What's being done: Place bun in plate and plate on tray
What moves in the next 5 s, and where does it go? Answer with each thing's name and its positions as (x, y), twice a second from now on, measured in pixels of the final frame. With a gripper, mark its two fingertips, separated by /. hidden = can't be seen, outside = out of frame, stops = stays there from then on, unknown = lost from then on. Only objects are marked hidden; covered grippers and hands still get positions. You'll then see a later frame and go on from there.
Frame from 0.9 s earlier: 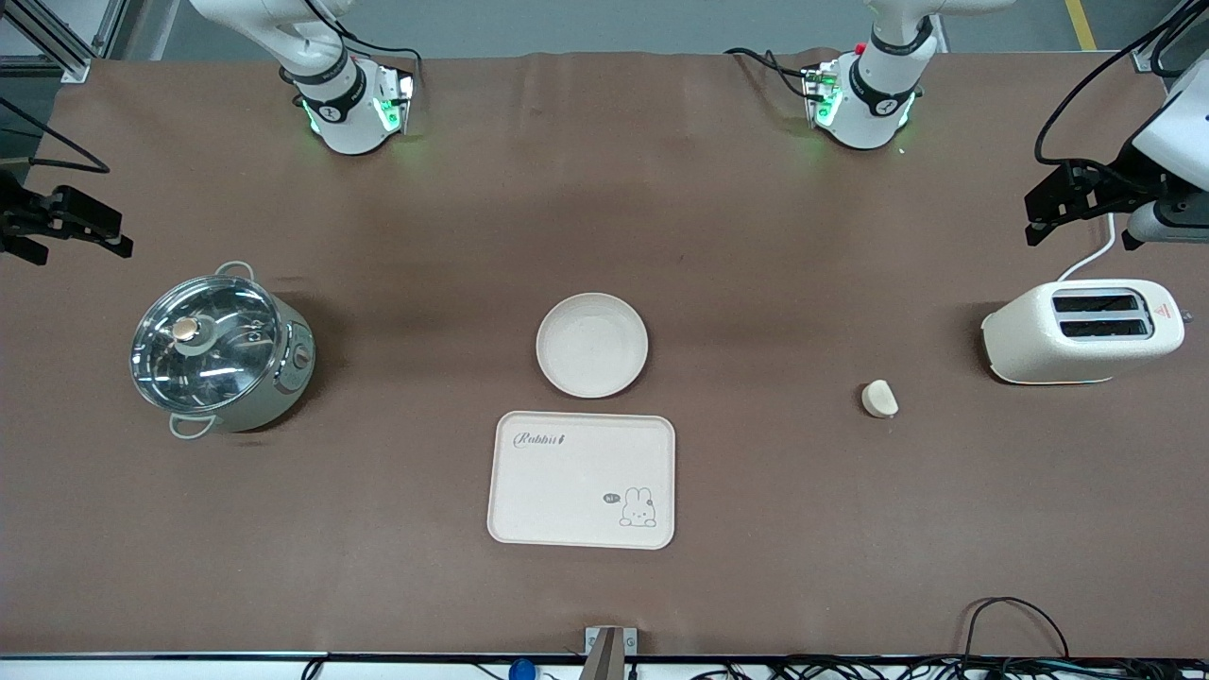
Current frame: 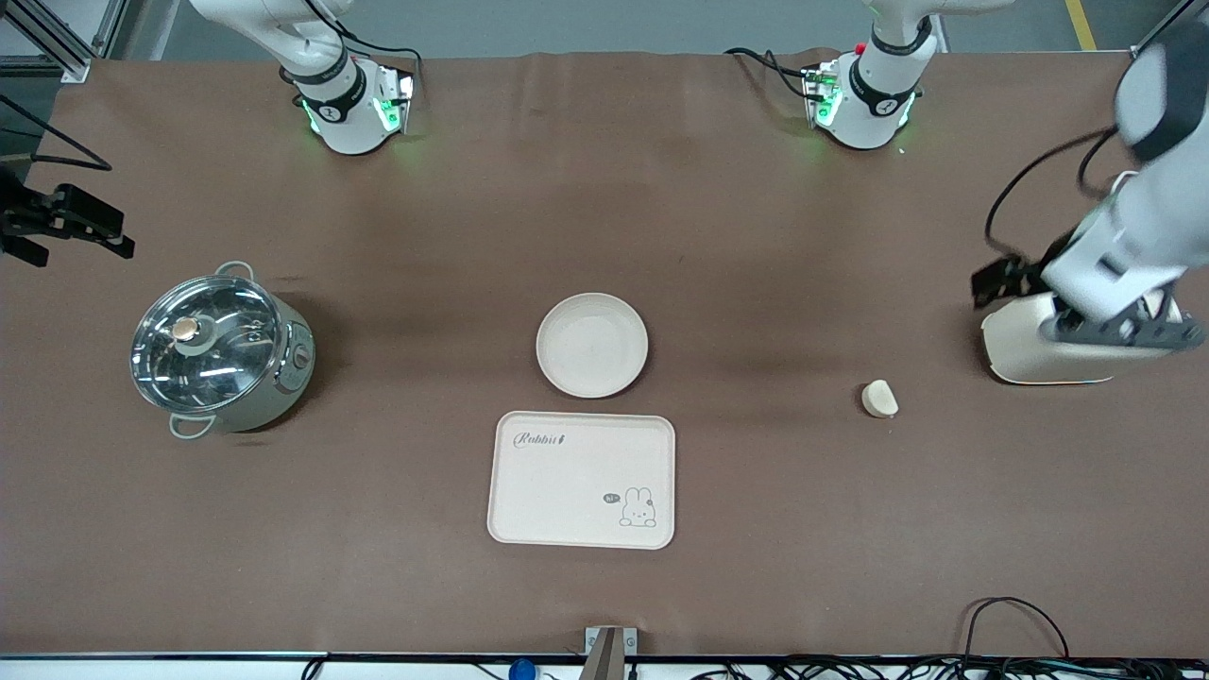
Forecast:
small cream bun: (878, 399) (878, 399) (878, 399) (881, 403) (779, 393) hidden hidden hidden (595, 351) stops
robot's left gripper: (981, 300)/(1057, 304) (888, 386)/(944, 387) (862, 397)/(911, 397) (873, 403)/(895, 403) (787, 393)/(792, 393) (617, 331)/(622, 330) (580, 337)/(605, 329) (597, 346)/(647, 332) (769, 365)/(834, 366) (971, 303)/(1053, 309) (1009, 263)/(1096, 267)
robot's right gripper: (53, 260)/(131, 252) (122, 318)/(197, 305) (224, 336)/(293, 314) (329, 387)/(389, 363) (355, 388)/(411, 365) (367, 389)/(421, 367) (386, 394)/(437, 374) (419, 397)/(468, 375) (433, 393)/(480, 372) (486, 386)/(523, 370) (519, 378)/(550, 364)

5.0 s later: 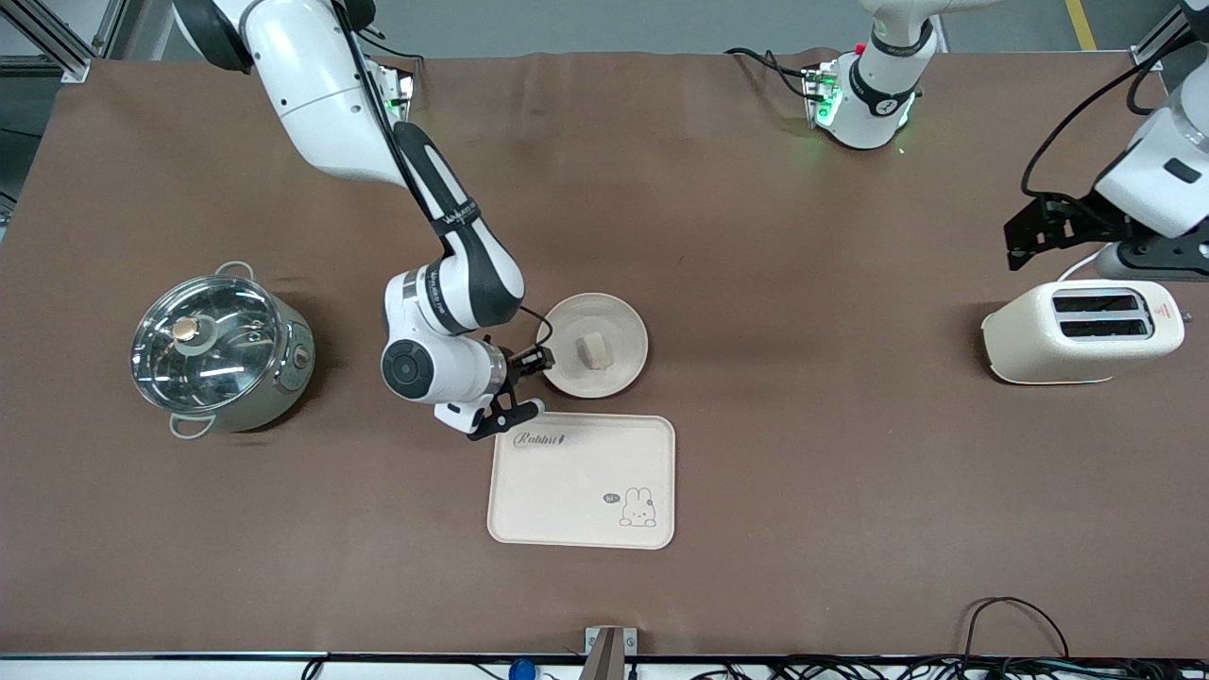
small cream bun: (595, 351) (595, 351) (595, 351) (595, 352) (586, 366) (565, 398) (565, 456) (578, 472) stops
round cream plate: (591, 346) (591, 346) (591, 346) (591, 346) (582, 355) (563, 387) (565, 443) (578, 461) stops
robot's right gripper: (517, 378)/(549, 364) (535, 370)/(559, 359) (539, 368)/(554, 361) (543, 366)/(548, 364) (533, 366)/(535, 366) (509, 393)/(511, 393) (510, 445)/(512, 445) (526, 454)/(528, 454) (531, 454)/(533, 454) (520, 465)/(538, 464) (462, 487)/(490, 484)

